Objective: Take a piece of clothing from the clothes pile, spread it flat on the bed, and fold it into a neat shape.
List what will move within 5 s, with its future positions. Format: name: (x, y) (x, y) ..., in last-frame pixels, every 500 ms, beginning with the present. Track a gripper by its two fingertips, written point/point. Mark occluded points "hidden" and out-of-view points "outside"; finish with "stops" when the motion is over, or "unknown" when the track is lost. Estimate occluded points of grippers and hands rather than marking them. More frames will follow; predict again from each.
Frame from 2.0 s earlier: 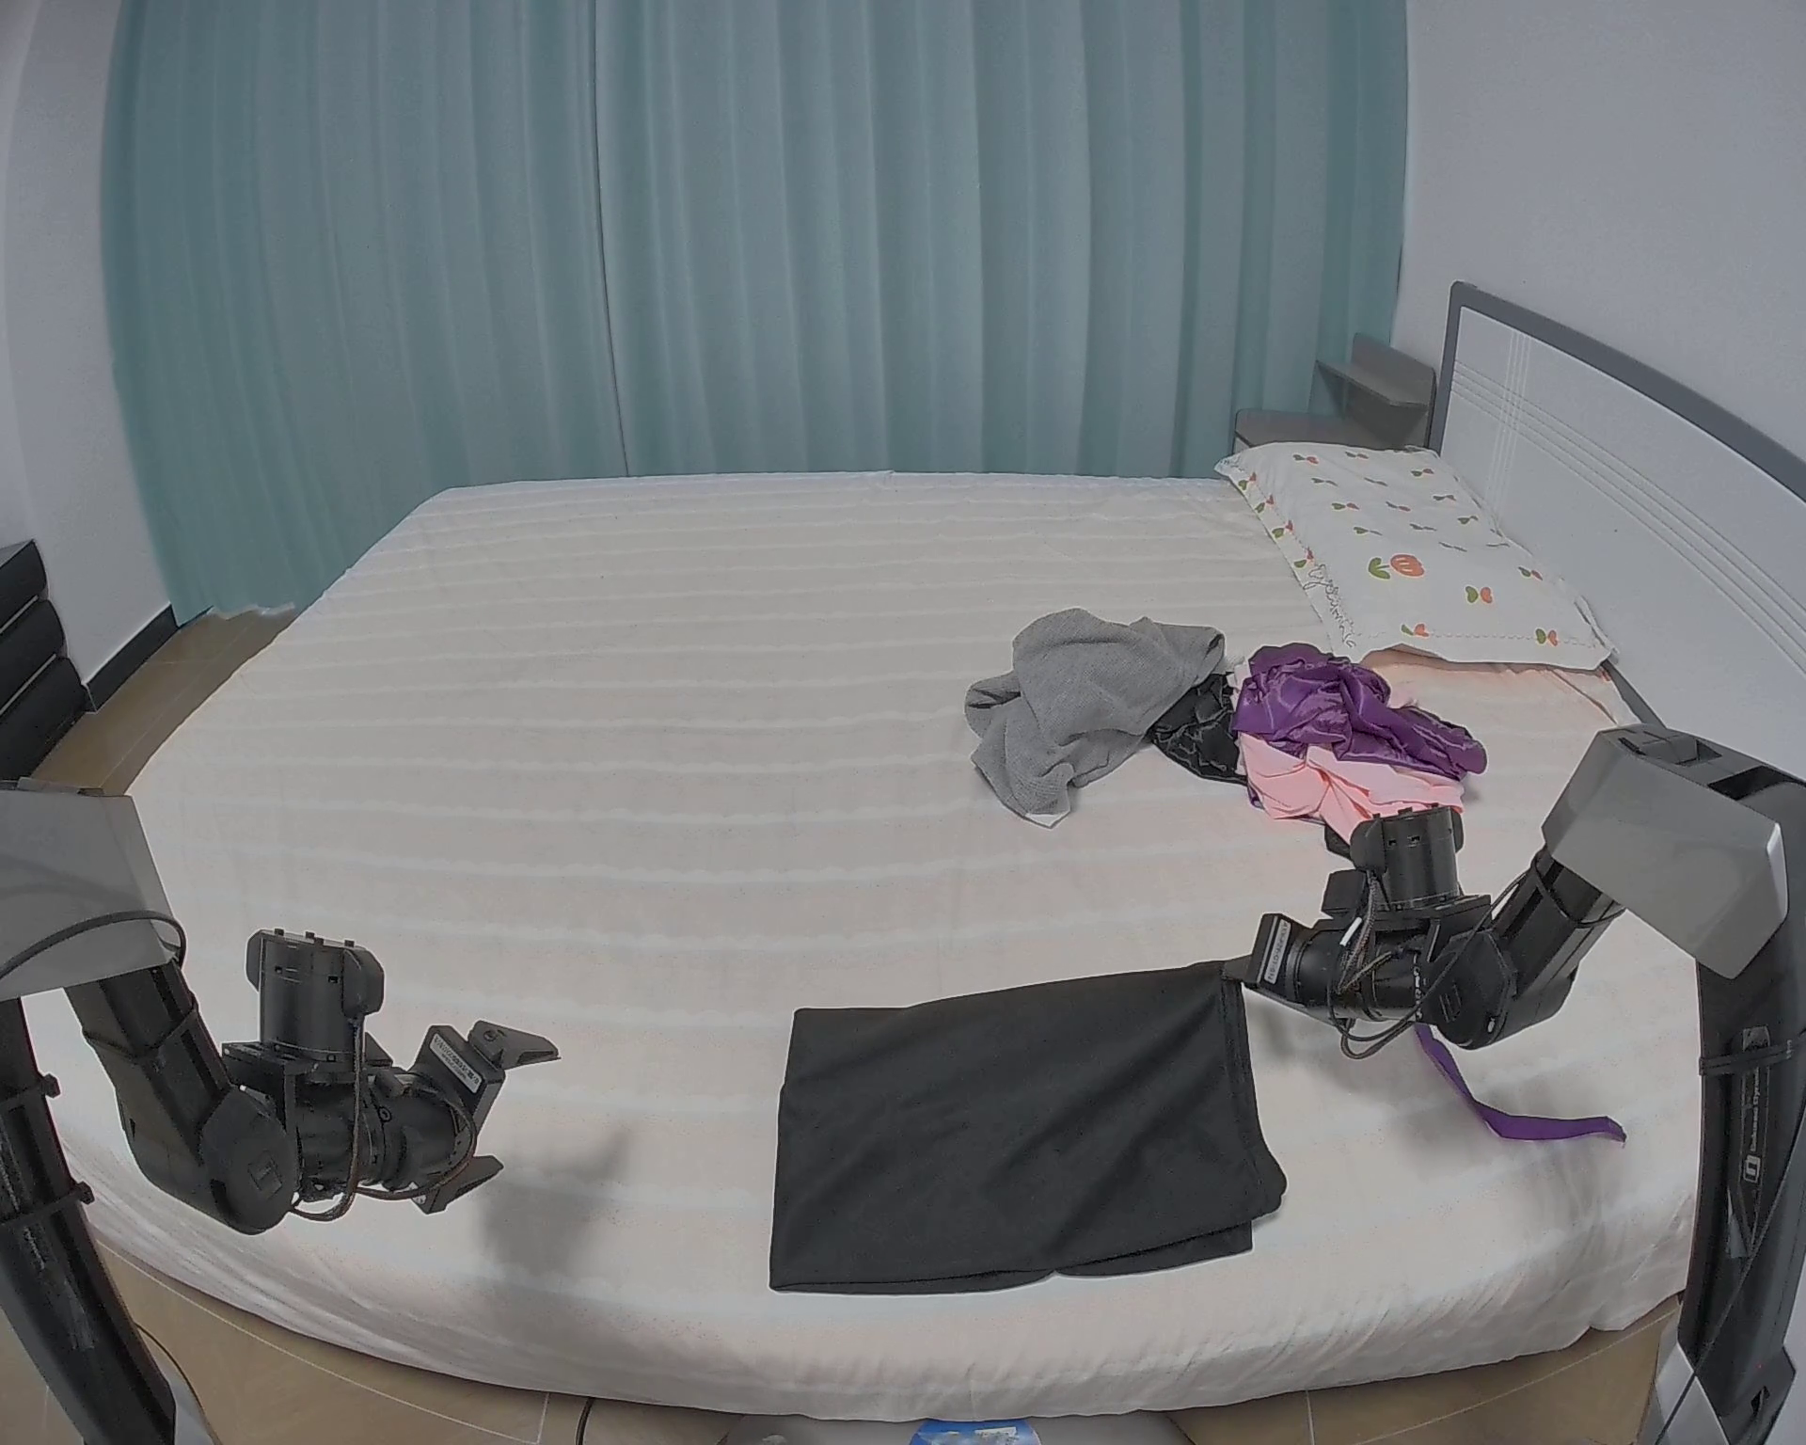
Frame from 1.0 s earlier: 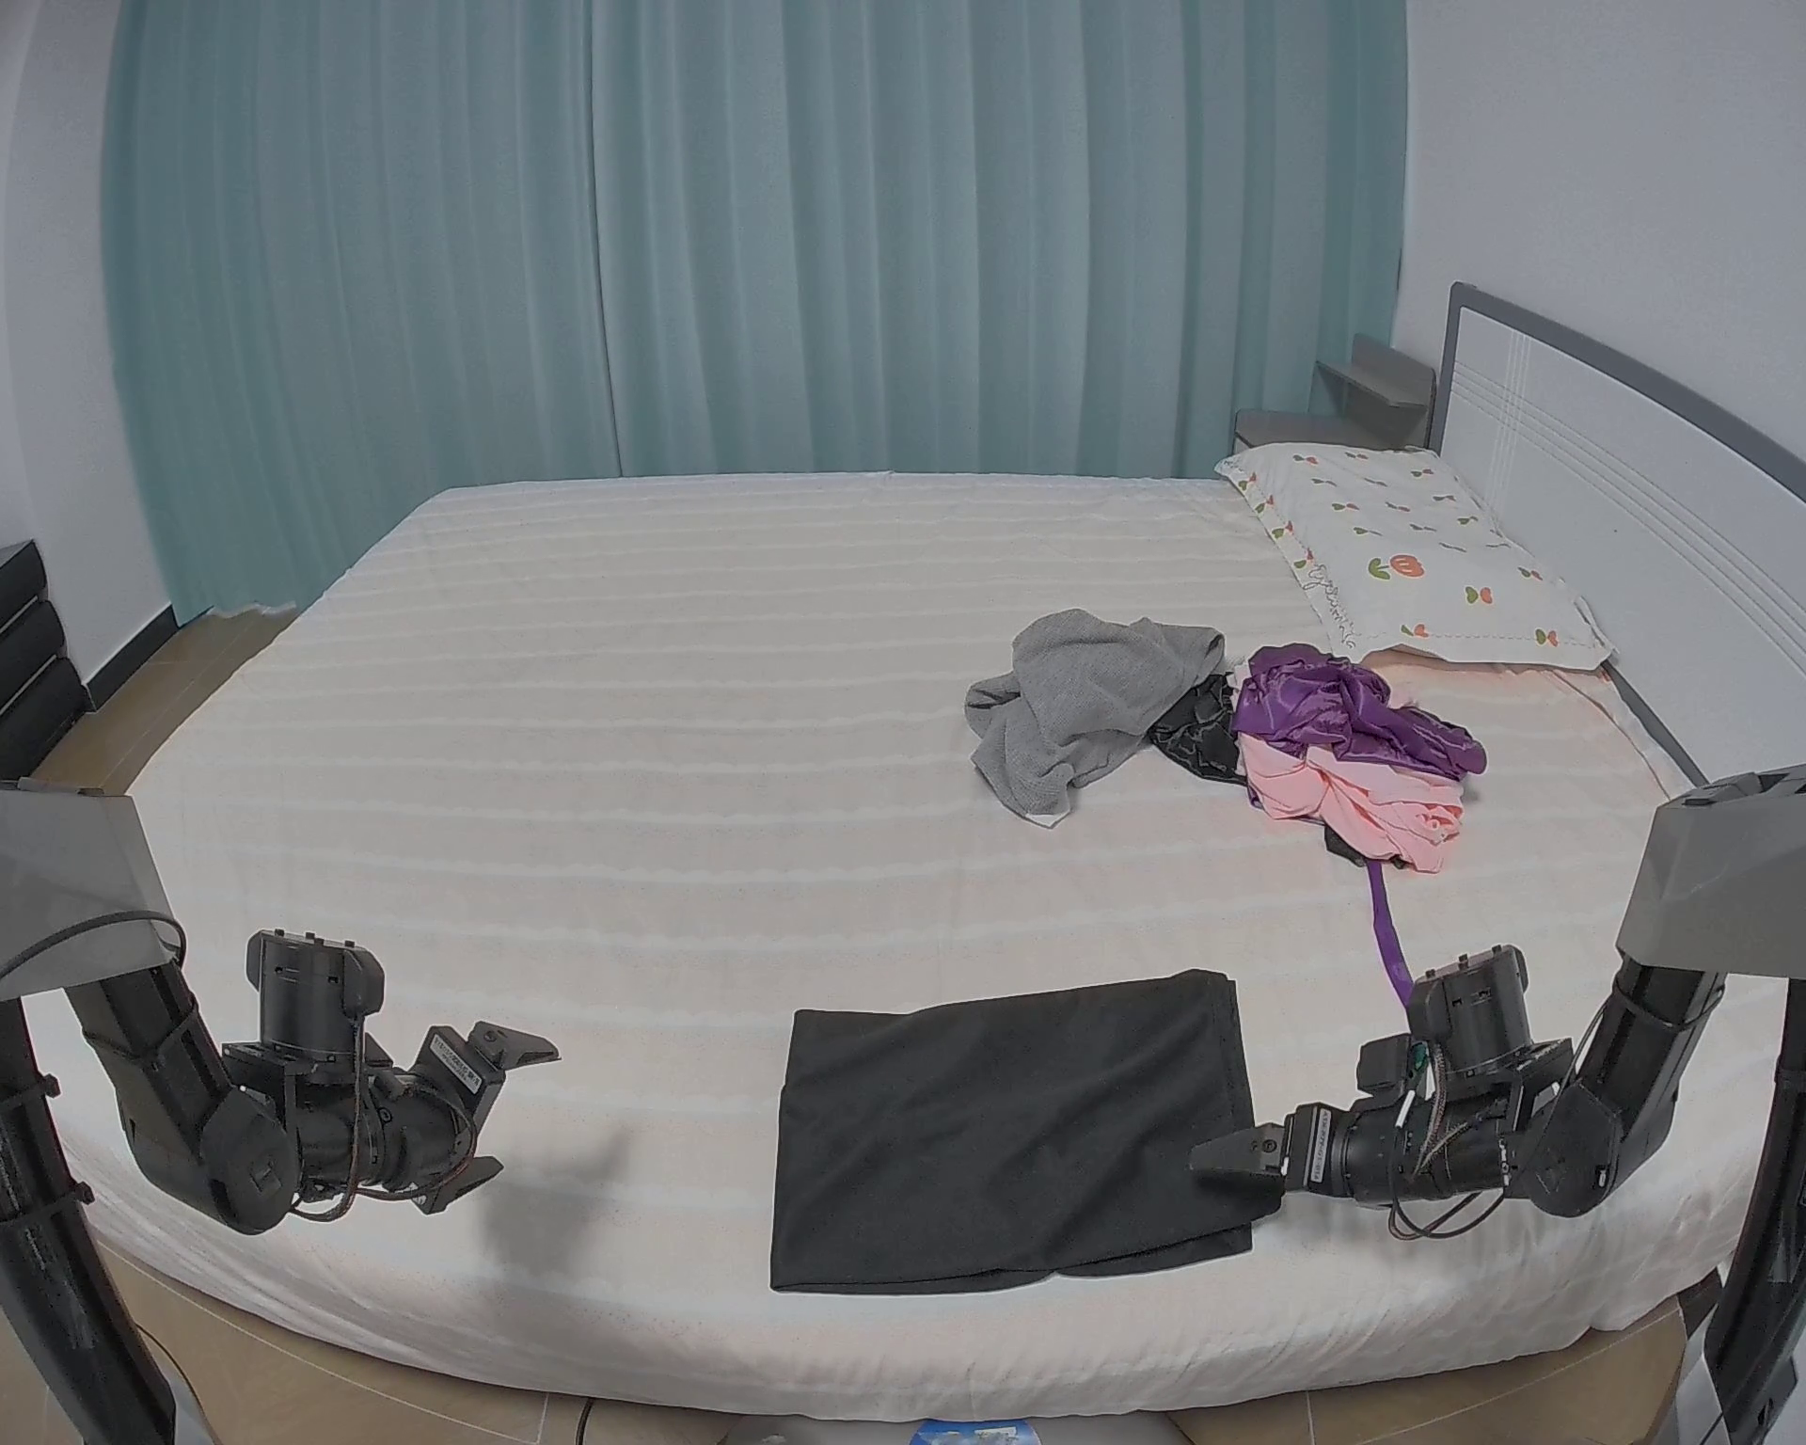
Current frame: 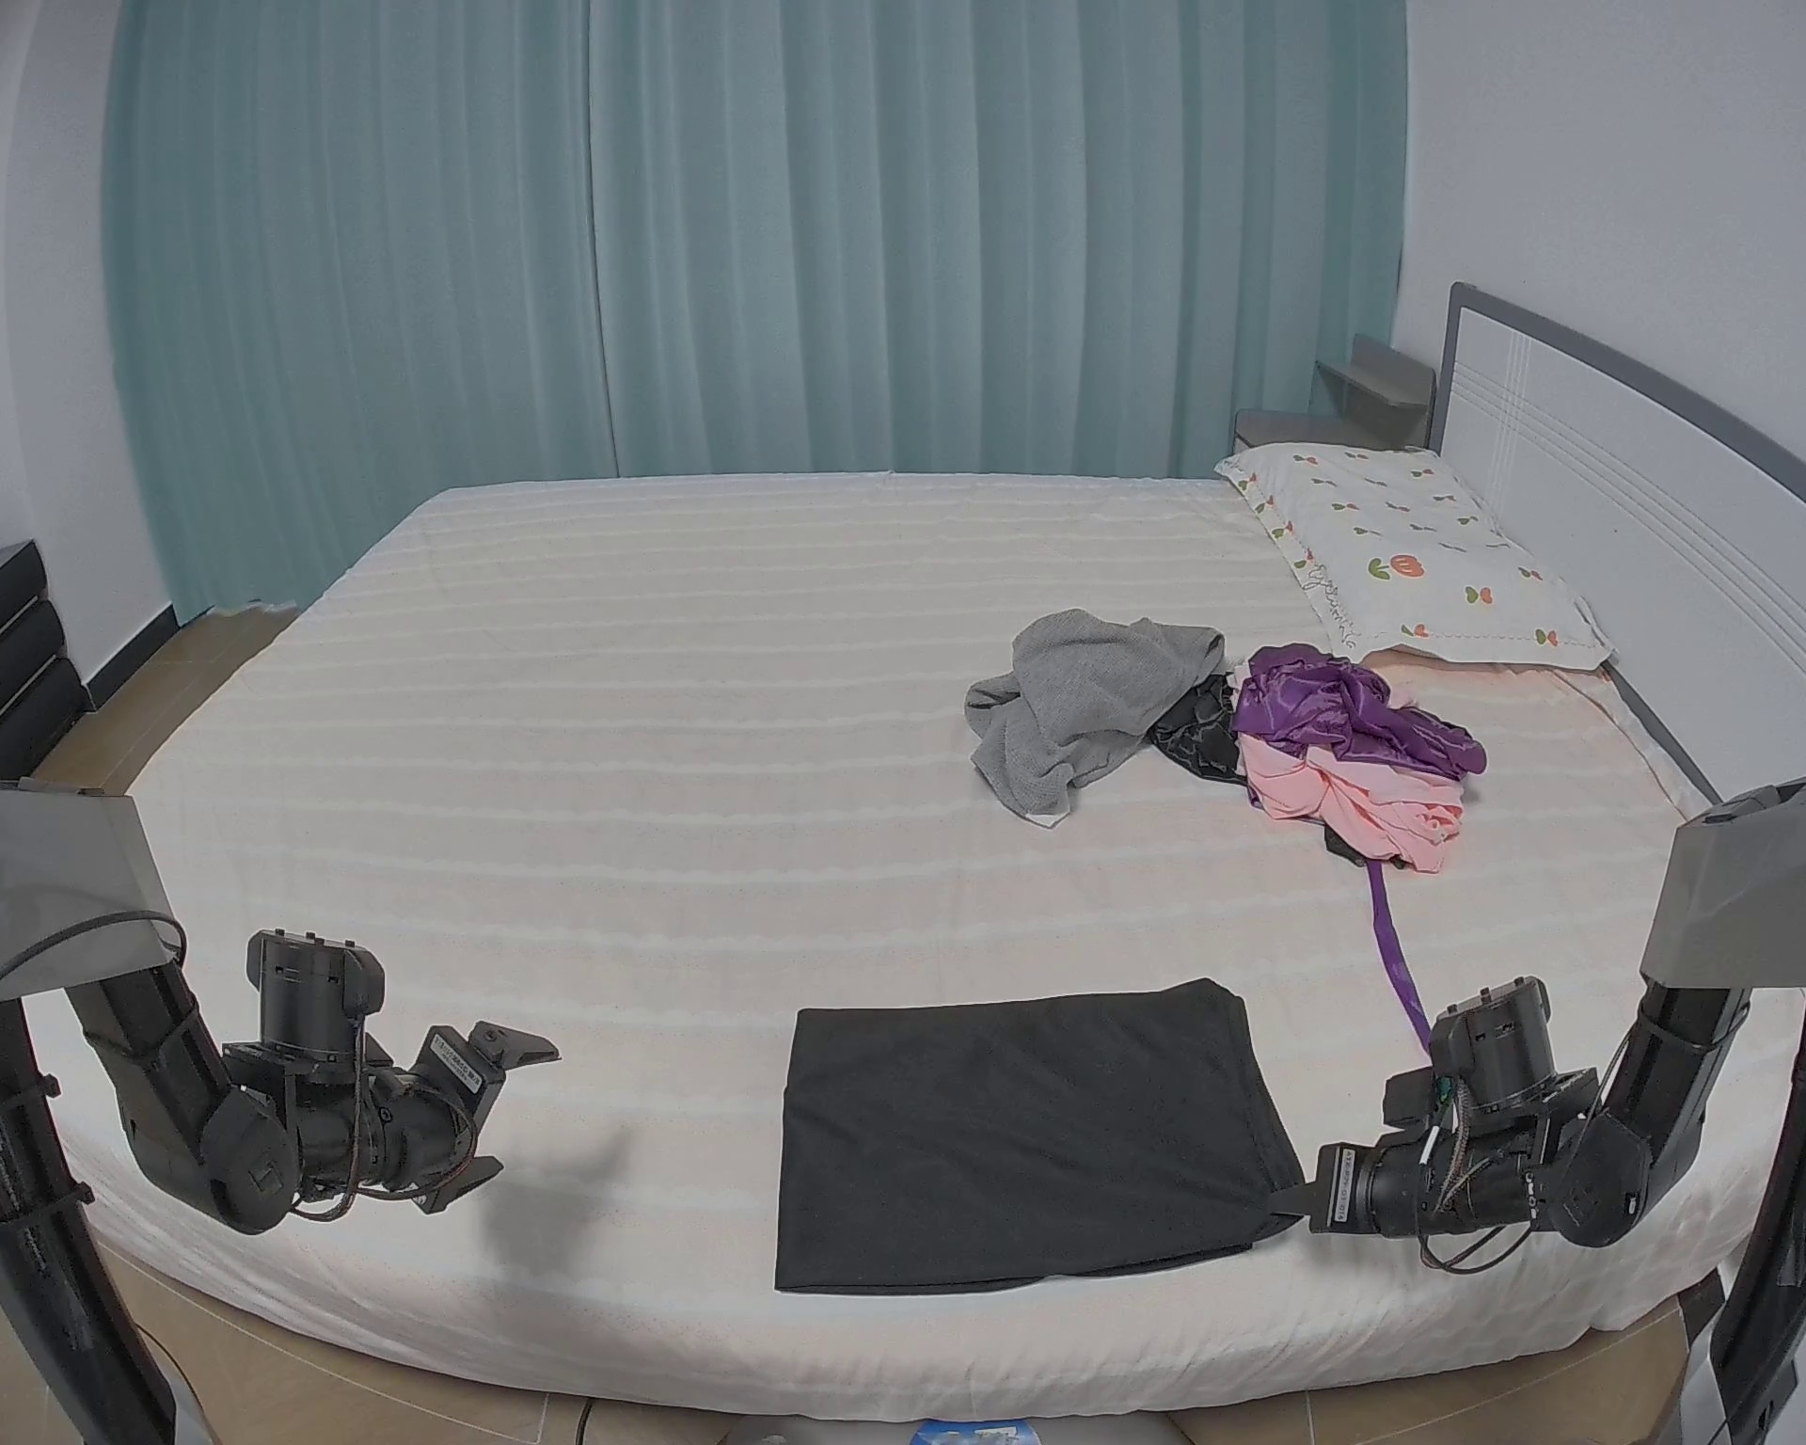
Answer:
black folded garment: (1024, 1140) (1024, 1140) (1024, 1140) (1027, 1140) (1027, 1140) (1027, 1140) (1040, 1120) (1007, 1109) (935, 1111) (876, 1122) (875, 1129)
robot's left gripper: (498, 1163)/(552, 1055) (498, 1163)/(553, 1055) (498, 1163)/(552, 1055) (498, 1163)/(552, 1055) (498, 1163)/(552, 1055) (499, 1164)/(553, 1056) (500, 1162)/(554, 1055) (515, 1147)/(572, 1039) (572, 1117)/(641, 1016) (607, 1106)/(704, 1046) (612, 1114)/(712, 1072)
robot's right gripper: (1274, 1204)/(1281, 1205) (1214, 1095)/(1307, 1122) (1189, 961)/(1274, 1006) (1229, 984)/(1233, 987) (1219, 967)/(1255, 995) (1253, 977)/(1323, 1049) (1294, 986)/(1344, 1073) (1299, 981)/(1339, 1076) (1297, 990)/(1338, 1085) stops

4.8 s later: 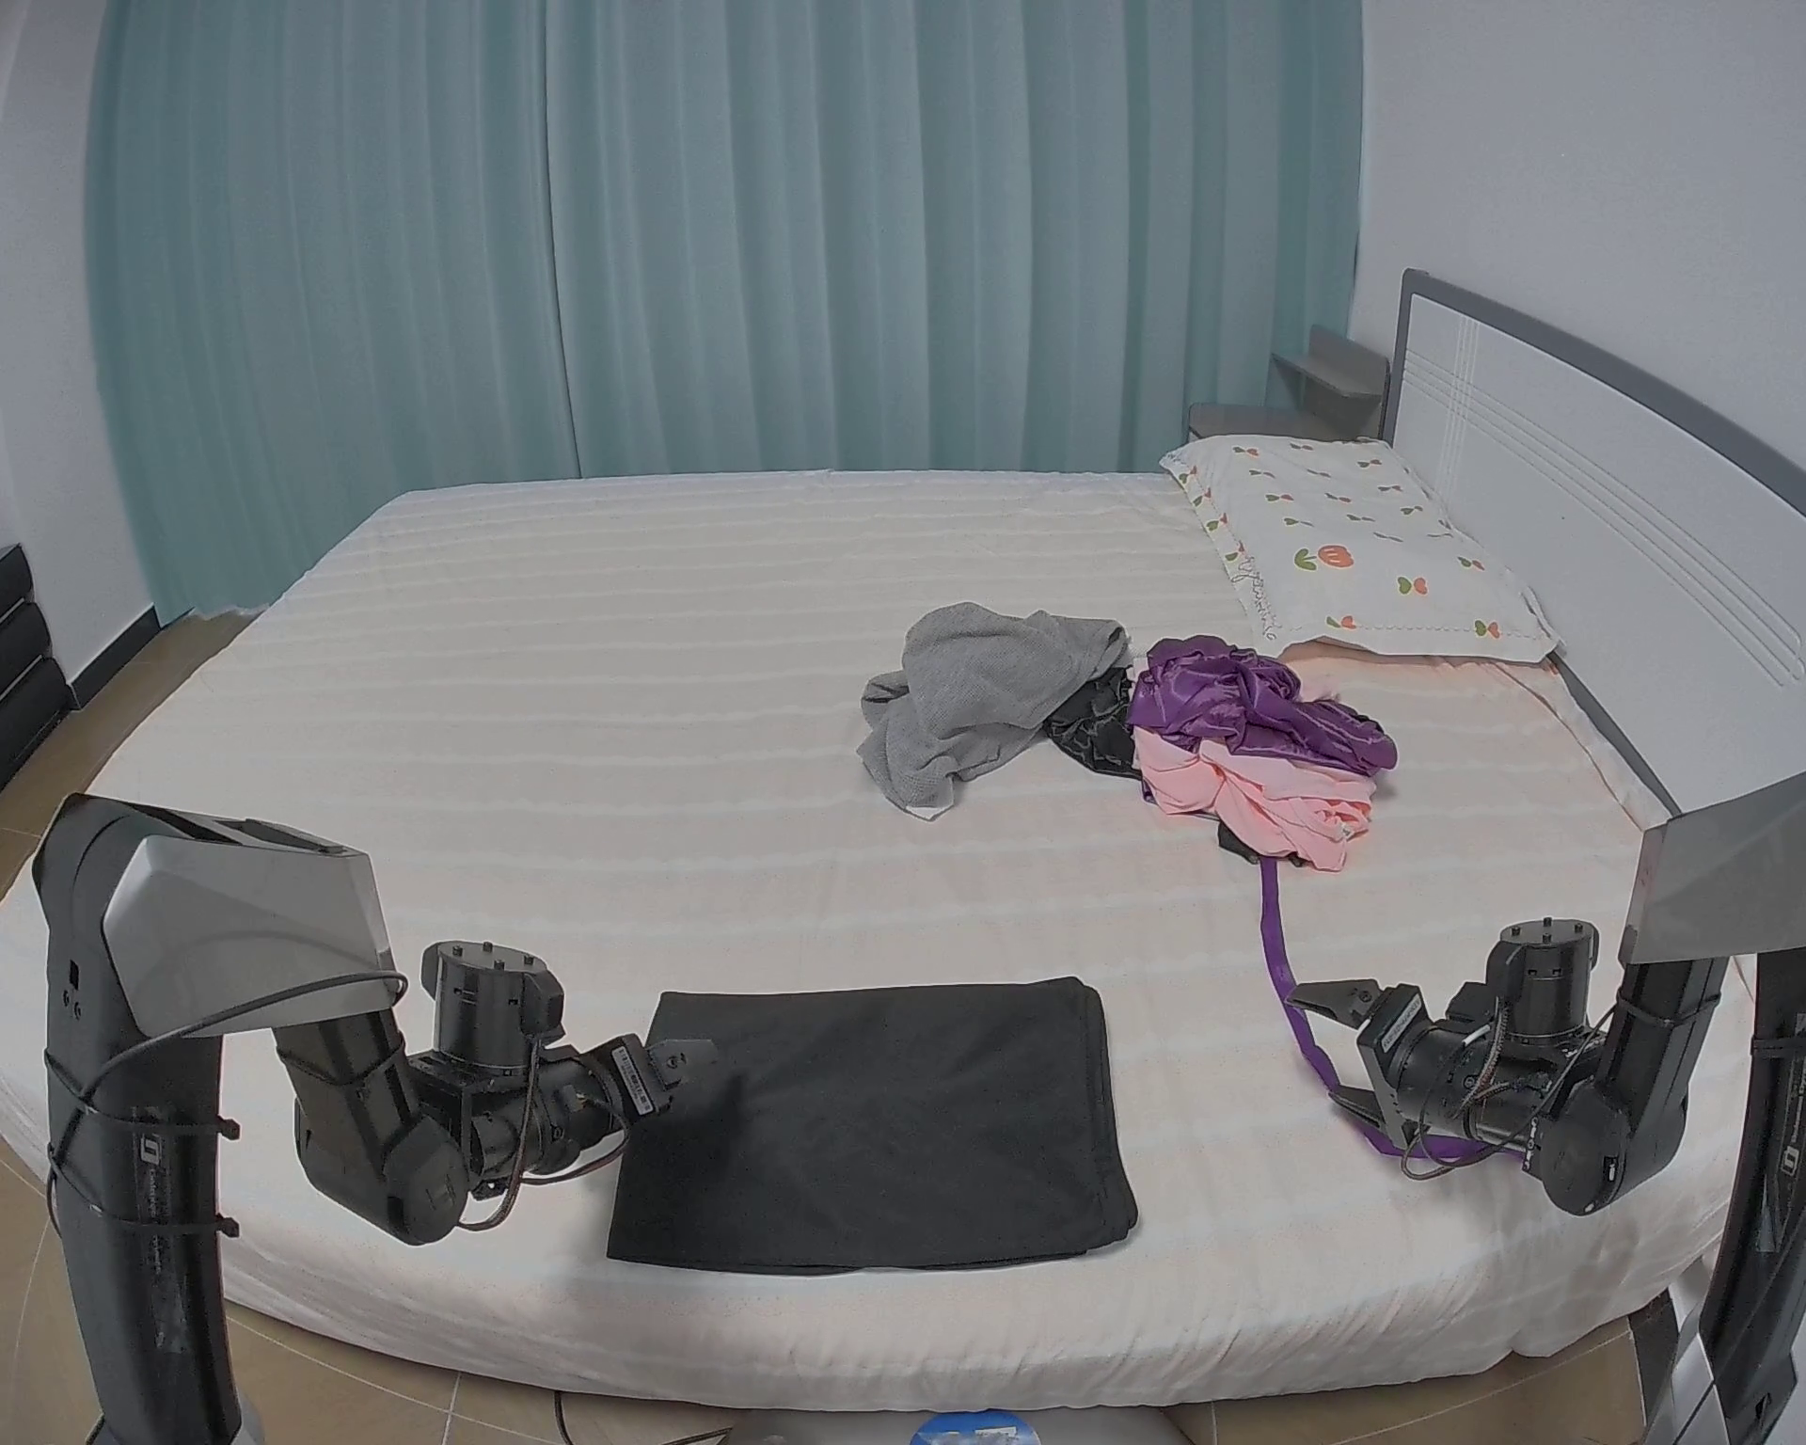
robot's left gripper: (610, 1095)/(710, 1051) (645, 1106)/(680, 1091) (660, 1099)/(665, 1096) (661, 1096)/(666, 1093) (660, 1097)/(665, 1094) (657, 1096)/(662, 1093) (648, 1095)/(653, 1091) (643, 1095)/(648, 1091) (642, 1098)/(647, 1094) (648, 1111)/(653, 1107) (610, 1138)/(697, 1065)

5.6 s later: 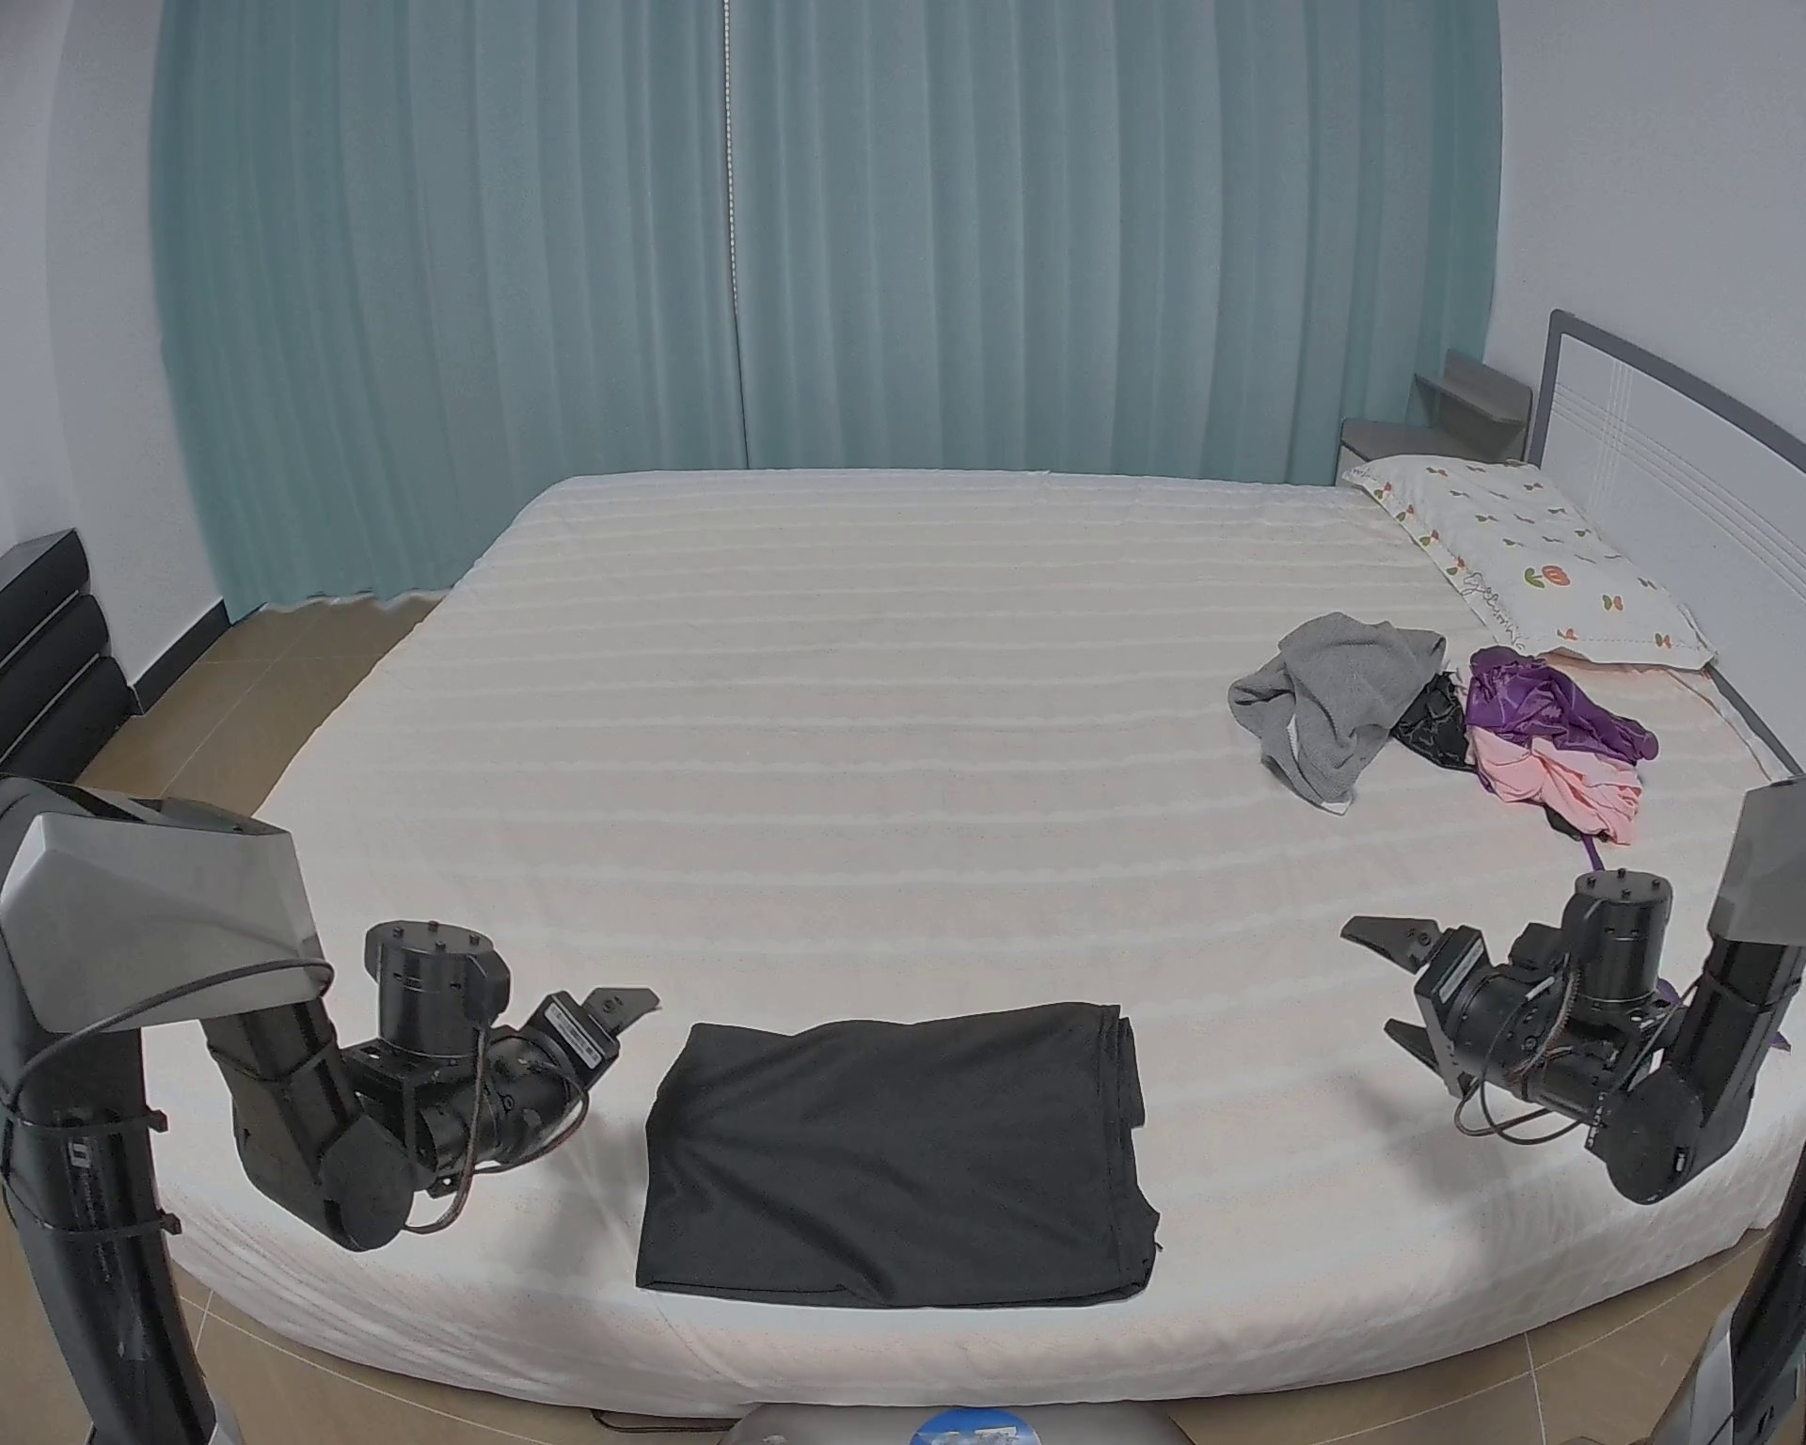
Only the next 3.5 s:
robot's left gripper: (576, 1092)/(652, 1006) (396, 889)/(488, 801) (144, 875)/(245, 819) outside/(29, 1001) outside outside (29, 1150)/(160, 1229) (99, 1207)/(231, 1287)
robot's right gripper: (1347, 934)/(1388, 1028) (1537, 824)/(1580, 897) (1667, 950)/(1713, 961) (1718, 1178)/(1783, 1095) outside (1789, 1167)/outside (1757, 1154)/outside (1732, 1177)/outside

